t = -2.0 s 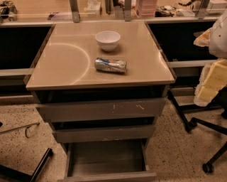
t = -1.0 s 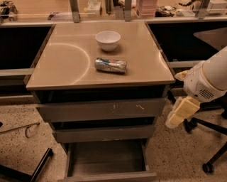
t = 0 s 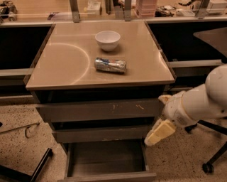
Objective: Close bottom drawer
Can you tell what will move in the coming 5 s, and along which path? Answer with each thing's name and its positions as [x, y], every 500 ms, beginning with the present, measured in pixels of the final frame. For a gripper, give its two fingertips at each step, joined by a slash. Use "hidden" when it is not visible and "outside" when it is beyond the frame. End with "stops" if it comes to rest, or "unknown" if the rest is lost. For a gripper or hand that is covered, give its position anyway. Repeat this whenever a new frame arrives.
robot gripper with yellow fingers: [147, 143]/[160, 98] [136, 148]/[152, 106] [136, 145]/[152, 103] [128, 155]/[146, 114] [117, 173]/[137, 136] [113, 178]/[134, 143] [113, 178]/[133, 145] [112, 181]/[133, 156] [114, 181]/[135, 171] [111, 181]/[131, 176] [110, 181]/[130, 178]

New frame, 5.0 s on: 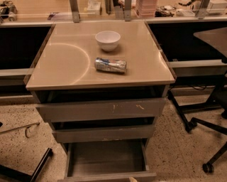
gray drawer: [107, 161] [107, 161] [107, 161] [107, 161] [107, 161] [107, 161] [107, 159] [107, 158] [107, 157] [106, 152] [106, 151]
robot gripper with yellow fingers: [110, 181]/[130, 178] [108, 181]/[128, 176] [108, 181]/[128, 175] [112, 181]/[132, 178] [114, 181]/[134, 178] [112, 181]/[132, 177] [112, 181]/[131, 174] [111, 181]/[130, 174] [110, 181]/[128, 172] [110, 181]/[126, 169] [110, 181]/[125, 165]

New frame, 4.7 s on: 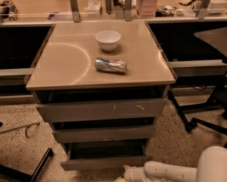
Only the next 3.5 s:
gray drawer: [106, 151] [106, 150] [106, 148] [106, 146] [106, 144] stops
robot gripper with yellow fingers: [110, 181]/[125, 166] [110, 181]/[125, 164] [111, 178]/[125, 159] [112, 175]/[124, 155] [112, 177]/[123, 156] [116, 180]/[128, 157] [123, 181]/[139, 158] [128, 181]/[146, 158]

